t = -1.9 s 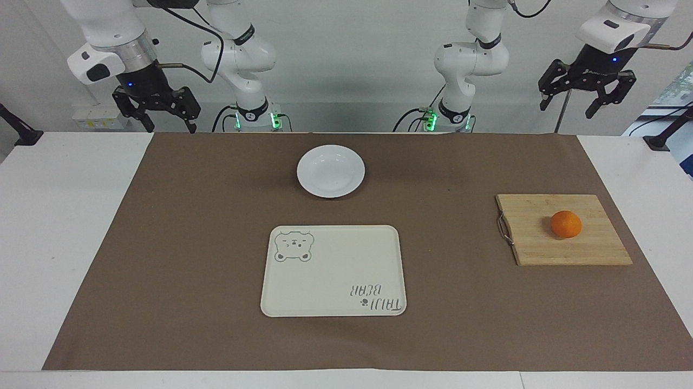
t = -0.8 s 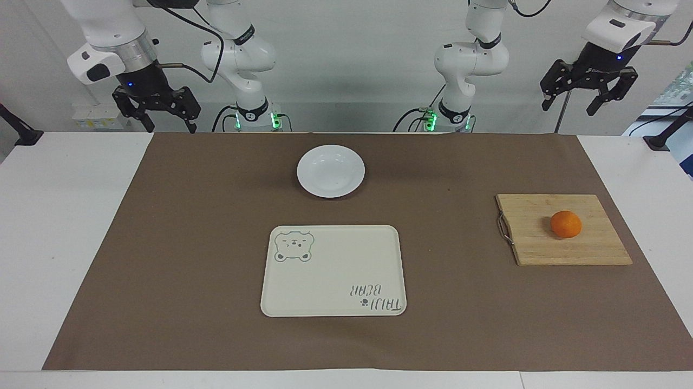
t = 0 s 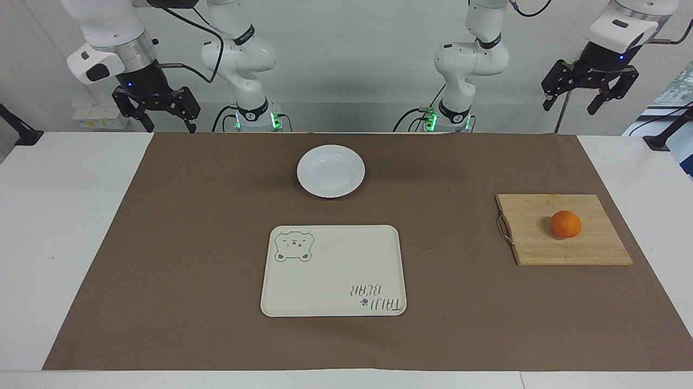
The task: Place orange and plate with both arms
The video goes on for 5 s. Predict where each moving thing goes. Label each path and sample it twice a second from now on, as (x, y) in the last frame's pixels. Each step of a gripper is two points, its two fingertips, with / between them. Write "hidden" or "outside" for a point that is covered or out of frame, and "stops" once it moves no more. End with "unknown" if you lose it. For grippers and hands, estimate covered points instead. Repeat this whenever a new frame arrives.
right gripper: (546, 110)/(591, 113) (546, 110)/(591, 113) (546, 110)/(592, 113) (554, 117)/(599, 121) (574, 141)/(617, 143) (574, 175)/(614, 178) (560, 192)/(596, 194) (556, 210)/(590, 211) (551, 226)/(583, 227) (552, 226)/(583, 226) (547, 219)/(581, 222)

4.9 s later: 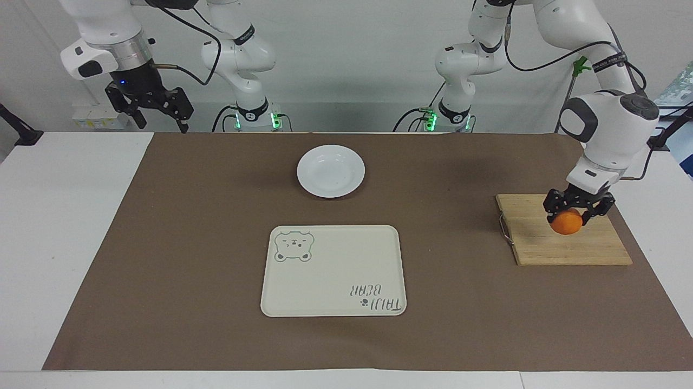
orange: (566, 220) (540, 214) (437, 195) (355, 180) (325, 173) (326, 173) (326, 178) stops
left gripper: (142, 128)/(184, 132) (142, 128)/(184, 132) (142, 128)/(184, 132) (142, 128)/(184, 132) (142, 128)/(184, 132) (142, 128)/(184, 132) (143, 128)/(185, 132) (167, 139)/(205, 139) (199, 155)/(232, 149) (239, 172)/(263, 160) (264, 177)/(284, 163)
right gripper: (550, 220)/(584, 223) (524, 213)/(557, 217) (423, 193)/(452, 199) (343, 177)/(369, 185) (313, 170)/(337, 178) (313, 170)/(339, 179) (336, 159)/(367, 166) (437, 154)/(476, 162) (529, 144)/(573, 153) (572, 125)/(620, 132) (557, 121)/(605, 128)

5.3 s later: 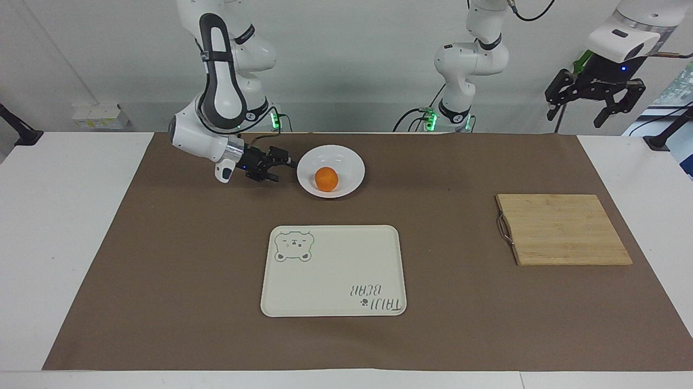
orange: (326, 179) (326, 179) (326, 179) (327, 179) (332, 181) (341, 185) (342, 170) (329, 183) (323, 244) (315, 279) (349, 273)
white plate: (330, 171) (330, 171) (330, 171) (331, 171) (333, 174) (335, 177) (333, 179) (325, 197) (318, 229) (321, 265) (336, 266)
left gripper: (277, 179)/(296, 165) (291, 179)/(308, 165) (295, 177)/(311, 165) (302, 173)/(308, 169) (303, 174)/(307, 171) (304, 177)/(308, 175) (300, 179)/(304, 176) (289, 194)/(293, 192) (281, 221)/(285, 219) (284, 253)/(290, 251) (301, 255)/(306, 253)

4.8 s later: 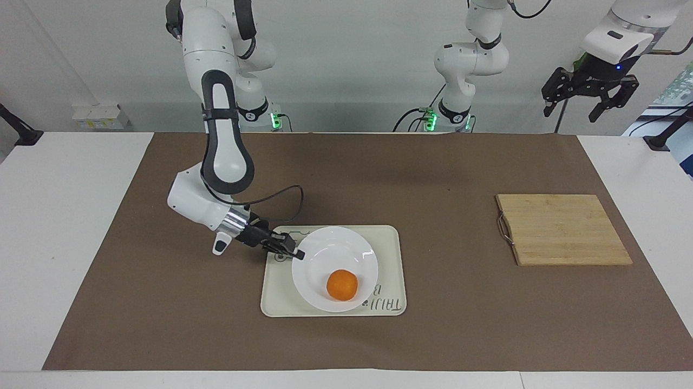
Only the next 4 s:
orange: (342, 285) (356, 259) (351, 264) (346, 248) (347, 244) stops
left gripper: (299, 257)/(304, 255) (304, 253)/(309, 251) (303, 252)/(310, 250) (284, 256)/(300, 246) (243, 247)/(274, 244) (201, 225)/(237, 225) (161, 184)/(200, 187) (134, 143)/(174, 148) (133, 125)/(173, 131)

